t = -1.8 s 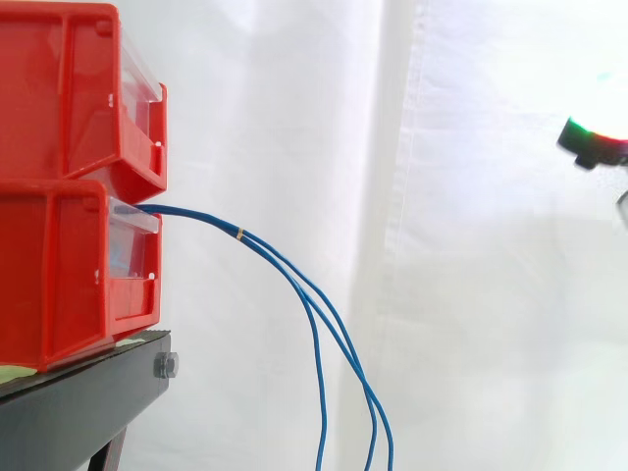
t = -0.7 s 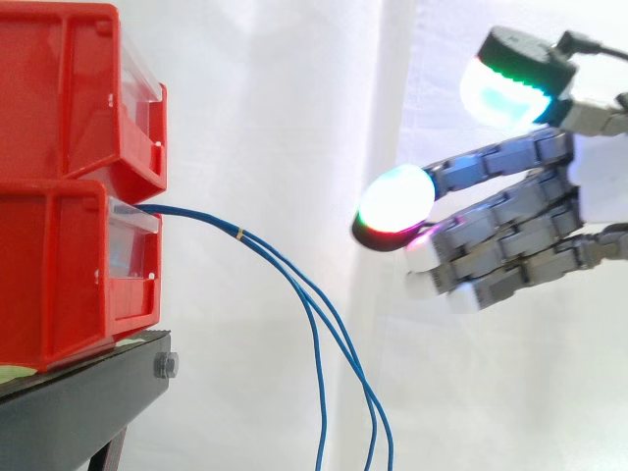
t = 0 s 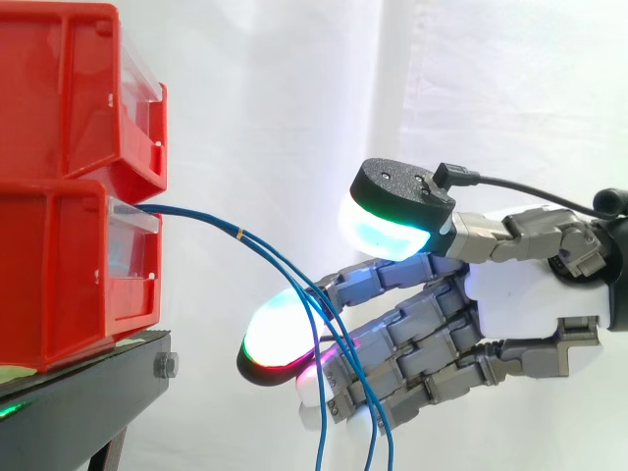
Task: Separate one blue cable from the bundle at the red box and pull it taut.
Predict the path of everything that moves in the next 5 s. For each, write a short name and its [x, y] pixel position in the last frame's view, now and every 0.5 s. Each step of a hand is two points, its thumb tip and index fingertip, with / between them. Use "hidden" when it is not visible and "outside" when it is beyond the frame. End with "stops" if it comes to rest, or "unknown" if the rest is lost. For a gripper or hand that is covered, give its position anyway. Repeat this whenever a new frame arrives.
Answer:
blue cable with yellow tape mark: [300, 277] [300, 277] [300, 277] [300, 277] [306, 275] [327, 266] [337, 262] [341, 260] [343, 256] [341, 253] [337, 237]
pair of plain blue cables: [294, 285] [294, 285] [294, 285] [294, 285] [299, 282] [316, 272] [323, 268] [328, 265] [336, 260] [337, 254] [333, 238]
five-fingered robot hand: [363, 237]/[278, 324] [328, 229]/[228, 326] [325, 228]/[238, 327] [327, 227]/[249, 308] [325, 213]/[251, 284] [321, 196]/[253, 255] [321, 192]/[260, 248] [321, 198]/[269, 247] [320, 213]/[281, 246] [321, 218]/[284, 239] [322, 205]/[286, 223]

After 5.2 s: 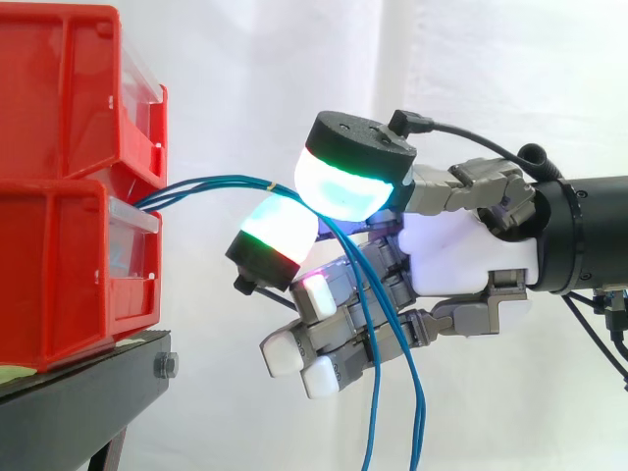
blue cable with yellow tape mark: [336, 230] [349, 230] [359, 230] [361, 231] [353, 232] [345, 231] [348, 231] [359, 230] [359, 227] [357, 224] [356, 220]
pair of plain blue cables: [332, 231] [343, 231] [347, 231] [348, 232] [344, 232] [340, 231] [344, 232] [349, 230] [348, 226] [346, 221] [347, 216]
five-fingered robot hand: [322, 199]/[286, 217] [332, 198]/[288, 214] [322, 184]/[283, 215] [316, 180]/[283, 218] [322, 193]/[290, 219] [328, 203]/[294, 218] [333, 206]/[298, 218] [326, 184]/[295, 220] [326, 182]/[297, 216] [330, 186]/[300, 212] [326, 185]/[298, 206]

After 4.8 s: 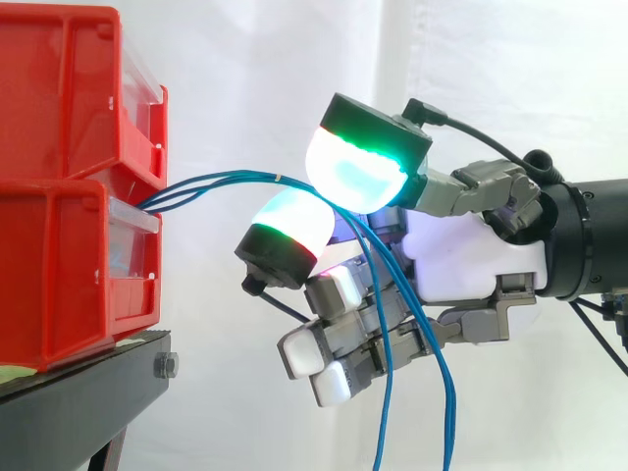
pair of plain blue cables: [345, 218] [349, 214] [342, 220] [343, 224] [349, 222] [350, 221] [348, 225] [346, 233] [348, 233] [351, 233] [333, 251]
five-fingered robot hand: [332, 189]/[301, 209] [318, 178]/[293, 201] [322, 189]/[292, 207] [333, 197]/[294, 209] [331, 177]/[294, 208] [324, 174]/[295, 208] [331, 195]/[297, 208] [344, 212]/[297, 210] [339, 206]/[298, 211] [333, 199]/[299, 213] [349, 224]/[300, 212]

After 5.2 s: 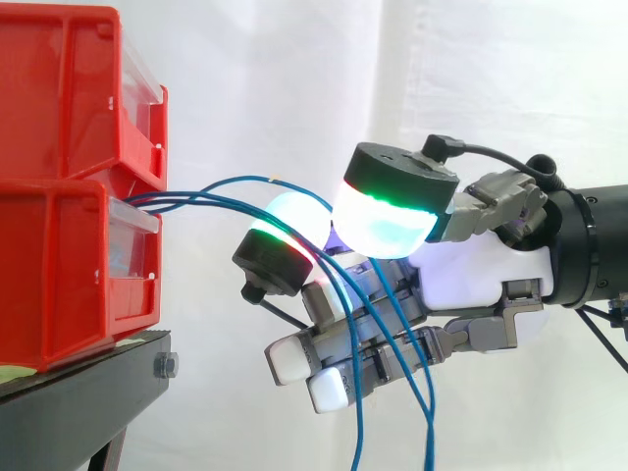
blue cable with yellow tape mark: [347, 225] [358, 223] [361, 224] [359, 226] [358, 227] [359, 231] [361, 235] [376, 244] [394, 255] [413, 265] [405, 273]
pair of plain blue cables: [324, 259] [329, 257] [330, 256] [327, 257] [327, 257] [324, 261] [321, 265] [317, 266] [314, 266] [310, 266] [309, 265]
five-fingered robot hand: [358, 237]/[300, 211] [337, 199]/[304, 209] [326, 185]/[304, 209] [321, 164]/[299, 212] [312, 188]/[301, 213] [321, 194]/[308, 217] [330, 200]/[315, 221] [367, 220]/[351, 241] [411, 244]/[395, 264] [455, 267]/[439, 288] [513, 293]/[496, 313]

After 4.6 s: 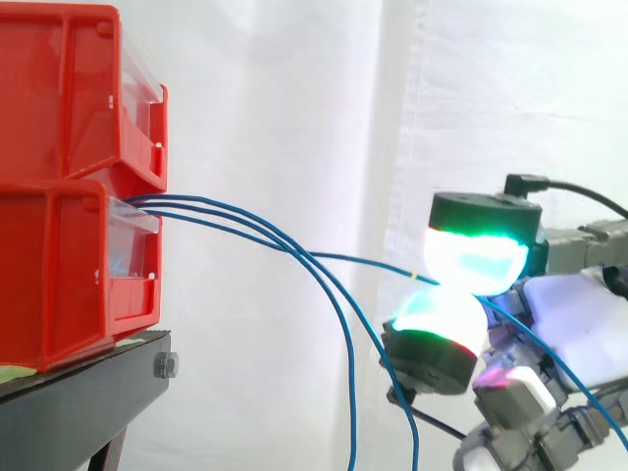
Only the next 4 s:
blue cable with yellow tape mark: [414, 276] [403, 273] [391, 270] [384, 262] [383, 246] stops
pair of plain blue cables: [310, 266] [308, 264] [306, 263] [301, 266] [290, 275] stops
five-fingered robot hand: [465, 279]/[447, 299] [525, 297]/[509, 317] [586, 315]/[570, 335] [613, 313]/[597, 333] [591, 281]/[573, 302] stops

